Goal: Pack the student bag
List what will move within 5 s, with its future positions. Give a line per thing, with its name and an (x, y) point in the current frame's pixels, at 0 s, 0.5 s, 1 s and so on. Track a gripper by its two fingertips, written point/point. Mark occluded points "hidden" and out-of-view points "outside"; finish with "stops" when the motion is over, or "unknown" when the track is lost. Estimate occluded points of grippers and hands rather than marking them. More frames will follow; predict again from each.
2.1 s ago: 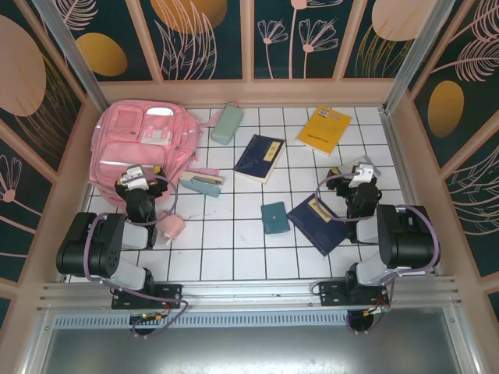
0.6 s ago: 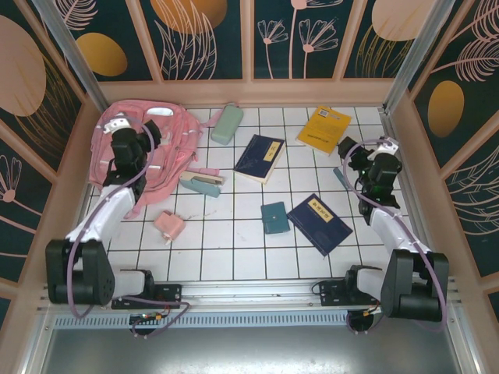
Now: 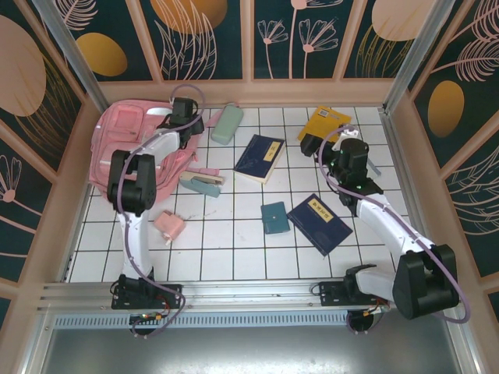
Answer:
pink backpack: (144, 150) (153, 150) (191, 146) (204, 148) (203, 145) (200, 143) (197, 142) stops
thick navy book with yellow label: (260, 158) (262, 159) (274, 164) (279, 169) stops
mint green case: (227, 124) (233, 124) (262, 127) (273, 128) stops
blue and cream stapler: (201, 184) (206, 186) (232, 196) (239, 202) stops
robot's left gripper: (181, 125)/(195, 122) (197, 128)/(198, 128) (244, 140)/(245, 140) (238, 140)/(248, 142) (206, 187)/(215, 186) (193, 193)/(198, 192) (183, 176)/(190, 175) (207, 165)/(215, 164) (222, 175)/(228, 174) stops
robot's right gripper: (308, 136)/(331, 144) (304, 138)/(328, 145) (302, 142)/(326, 149) (285, 145)/(307, 151) (250, 157)/(262, 160) (240, 165)/(246, 168) (236, 156)/(236, 156) stops

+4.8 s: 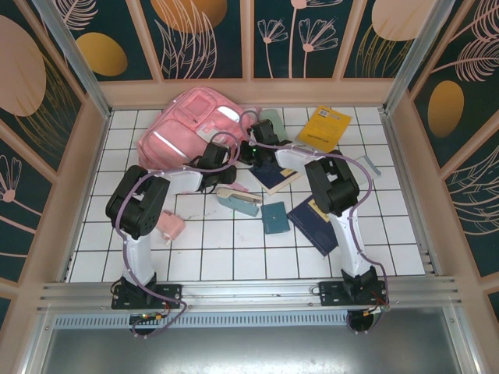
pink backpack: (195, 139) (196, 138) (196, 138) (195, 139) (194, 139) (193, 139) (193, 139) (194, 139) (196, 139) (199, 139) (208, 142)
robot's left gripper: (223, 172)/(231, 173) (225, 171)/(233, 172) (227, 171)/(230, 171) (227, 171)/(232, 172) (223, 173)/(231, 173) (222, 173)/(227, 173) (222, 174)/(226, 174) (227, 173)/(227, 173) (214, 178)/(214, 178) (184, 190)/(184, 190) (204, 185)/(204, 185)
robot's right gripper: (235, 157)/(236, 157) (238, 155)/(238, 155) (238, 155)/(238, 155) (238, 155)/(238, 155) (236, 157)/(236, 157) (236, 157)/(236, 158) (236, 157)/(236, 158) (237, 156)/(237, 157) (239, 156)/(239, 156) (244, 154)/(244, 154) (249, 143)/(258, 148)

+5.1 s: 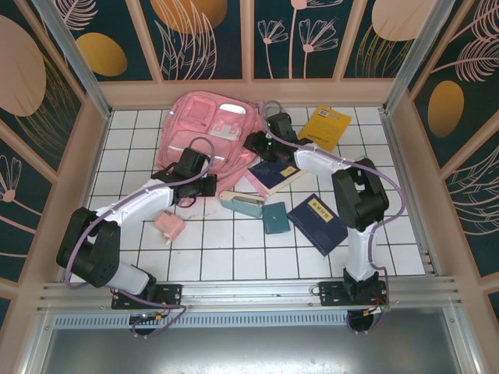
pink backpack: (211, 143) (215, 145) (216, 145) (223, 144) (230, 143) (233, 145) (234, 146) stops
thick navy book with yellow label: (277, 169) (281, 170) (281, 170) (287, 167) (294, 165) (296, 164) (299, 164) (301, 164) (303, 163) stops
mint green case: (277, 126) (281, 126) (281, 126) (289, 123) (298, 120) (300, 119) (300, 118) (301, 117) stops
robot's left gripper: (212, 186)/(212, 186) (222, 189)/(222, 189) (209, 192)/(209, 192) (173, 180)/(173, 180) (196, 173)/(196, 173) (223, 183)/(223, 183) (225, 188)/(225, 188) (225, 188)/(225, 188) (194, 178)/(194, 178) (180, 161)/(180, 161) (196, 182)/(204, 180)
robot's right gripper: (246, 144)/(255, 150) (231, 167)/(239, 174) (239, 171)/(239, 172) (254, 161)/(255, 161) (267, 146)/(272, 150) (261, 148)/(272, 156) (247, 182)/(257, 191) (247, 182)/(247, 183) (251, 179)/(252, 180) (259, 177)/(259, 178) (260, 175)/(260, 176)

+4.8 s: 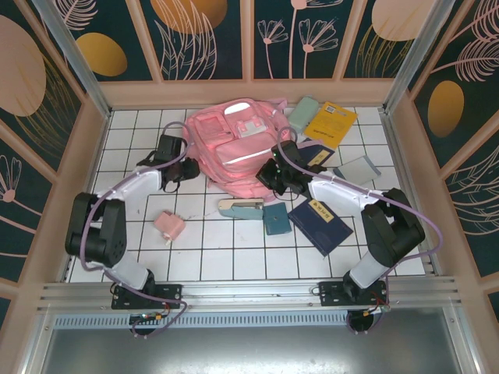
pink backpack: (236, 148) (236, 146) (236, 146) (236, 146) (235, 146) (233, 146) (218, 146) (198, 146) (198, 149) stops
robot's left gripper: (187, 171)/(195, 169) (204, 186)/(211, 186) (204, 188)/(212, 189) (205, 186)/(213, 188) (208, 185)/(208, 185) (194, 171)/(194, 171) (177, 183)/(177, 183) (183, 192)/(183, 192) (181, 187)/(196, 179) (221, 157)/(237, 152) (250, 151)/(265, 148)
robot's right gripper: (260, 177)/(260, 177) (258, 174)/(258, 174) (258, 175)/(258, 175) (258, 175)/(258, 175) (258, 174)/(258, 174) (261, 177)/(261, 177) (253, 164)/(253, 164) (252, 149)/(252, 149) (276, 150)/(289, 156) (311, 161)/(327, 173) (314, 164)/(323, 170)

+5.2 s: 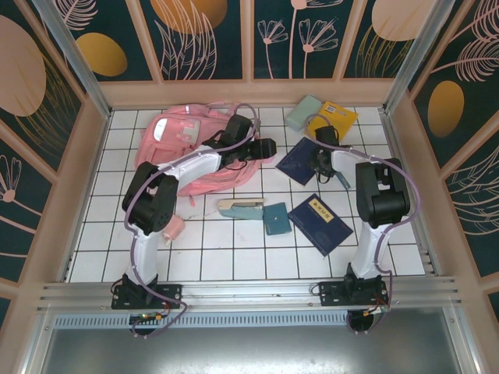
thick navy book with yellow label: (304, 161) (291, 171) (290, 171) (291, 172) (292, 170) (295, 162) (297, 154) (299, 150) (300, 152) (302, 155) (295, 156)
robot's left gripper: (259, 151)/(273, 149) (272, 158)/(284, 158) (269, 166)/(281, 166) (270, 169)/(281, 168) (273, 175)/(281, 172) (281, 179)/(286, 176) (284, 169)/(285, 168) (288, 159)/(288, 158) (276, 156)/(282, 152) (231, 146)/(243, 147) (230, 155)/(230, 155)
robot's right gripper: (313, 164)/(322, 168) (301, 173)/(312, 176) (296, 172)/(307, 177) (296, 179)/(306, 186) (297, 178)/(307, 185) (296, 178)/(306, 185) (302, 165)/(312, 176) (304, 151)/(307, 160) (308, 157)/(308, 158) (311, 160)/(312, 161) (306, 162)/(307, 163)

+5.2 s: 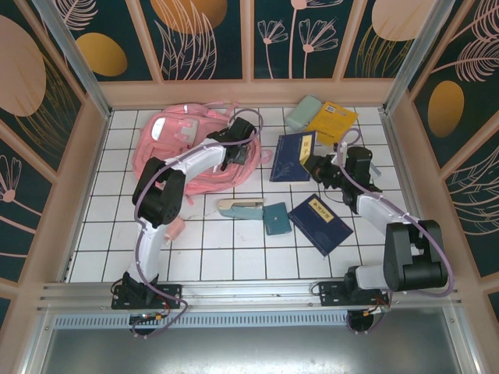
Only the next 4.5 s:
pink backpack: (196, 149) (197, 146) (202, 144) (205, 144) (207, 145) (200, 144) (195, 145) (189, 147) stops
thick navy book with yellow label: (293, 157) (267, 148) (232, 142) hidden hidden hidden hidden hidden hidden hidden
yellow book: (330, 125) (330, 125) (330, 125) (330, 125) (330, 125) (330, 125) (330, 125) (330, 125) (329, 125) (310, 144)
robot's left gripper: (229, 154)/(230, 154) (219, 128)/(219, 128) (210, 119)/(211, 119) (214, 118)/(214, 117) (212, 116)/(212, 116) (204, 121)/(204, 120) (204, 128)/(204, 127) (206, 135)/(206, 135) (207, 141)/(207, 141) (206, 138)/(216, 135)
robot's right gripper: (302, 161)/(303, 163) (278, 152)/(278, 153) (243, 144)/(244, 145) (206, 142)/(207, 144) (192, 140)/(199, 148) (217, 141)/(226, 150) (267, 137)/(278, 145) (321, 131)/(321, 132) (321, 127)/(322, 127) (306, 143)/(306, 143)

